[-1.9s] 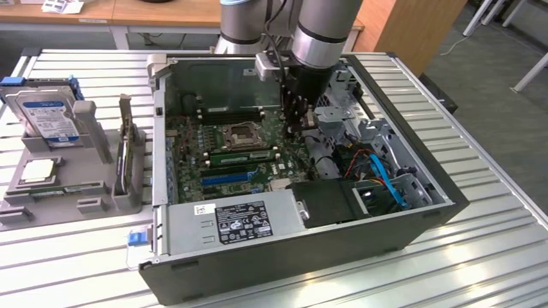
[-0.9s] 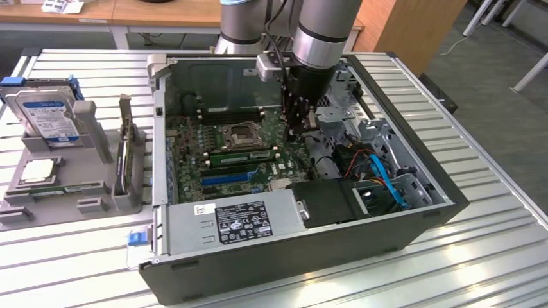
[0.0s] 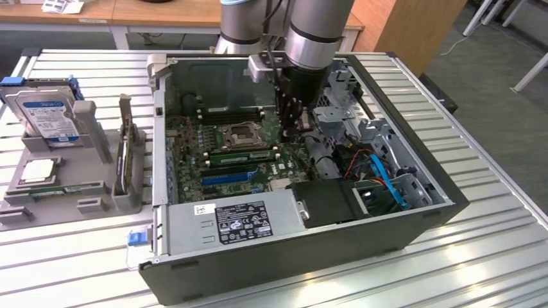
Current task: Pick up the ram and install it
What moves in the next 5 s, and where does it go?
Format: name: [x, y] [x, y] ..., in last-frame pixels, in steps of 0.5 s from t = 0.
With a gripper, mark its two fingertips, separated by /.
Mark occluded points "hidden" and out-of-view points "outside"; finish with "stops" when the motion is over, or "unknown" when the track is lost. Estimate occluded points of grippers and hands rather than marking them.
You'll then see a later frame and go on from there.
gripper: [284, 141]/[284, 141] [273, 142]/[273, 142] [261, 143]/[261, 143] [249, 144]/[249, 145] [237, 146]/[237, 146] [233, 146]/[233, 147] [223, 148]/[223, 148] [219, 152]/[219, 153] [219, 156]/[219, 156] stops

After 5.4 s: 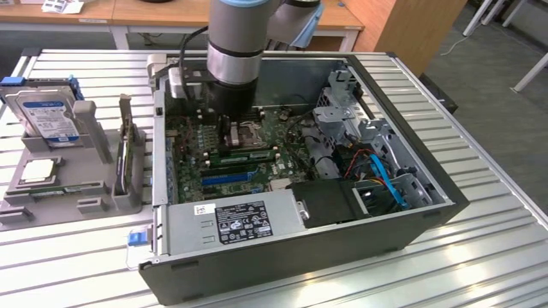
gripper: [221, 155]/[221, 156] [232, 154]/[232, 154] [244, 153]/[244, 153] [254, 152]/[254, 152] [262, 151]/[262, 151] [261, 147]/[261, 147] [267, 146]/[267, 147] [272, 146]/[272, 146] [270, 146]/[270, 147] [270, 149]/[270, 149] [269, 151]/[269, 152]

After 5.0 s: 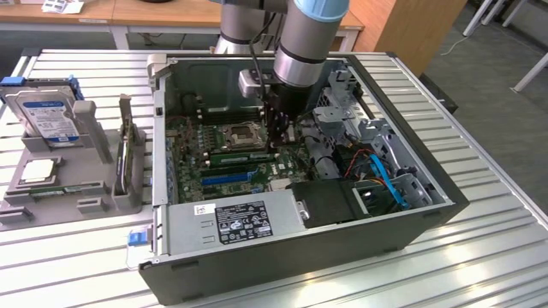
gripper: [269, 151]/[269, 152] [269, 152]/[269, 153] [266, 147]/[266, 147] [255, 148]/[255, 148] [243, 149]/[243, 149] [232, 150]/[232, 150] [220, 151]/[220, 152] [218, 153]/[218, 153] [218, 156]/[218, 156] [218, 159]/[218, 159] [224, 151]/[224, 152]

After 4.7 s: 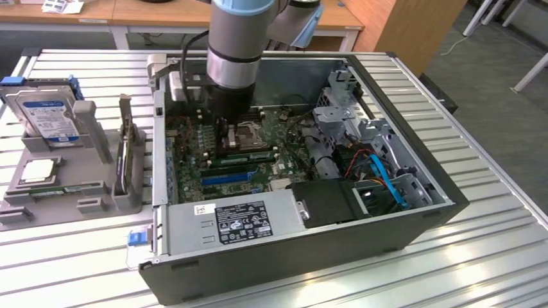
gripper: [220, 156]/[220, 156] [228, 149]/[228, 149] [239, 145]/[239, 145] [244, 145]/[244, 145] [246, 142]/[246, 142] [248, 133]/[248, 134] [259, 129]/[259, 129] [268, 125]/[268, 126] [270, 116]/[270, 116] [270, 102]/[271, 102] [271, 98]/[271, 99]

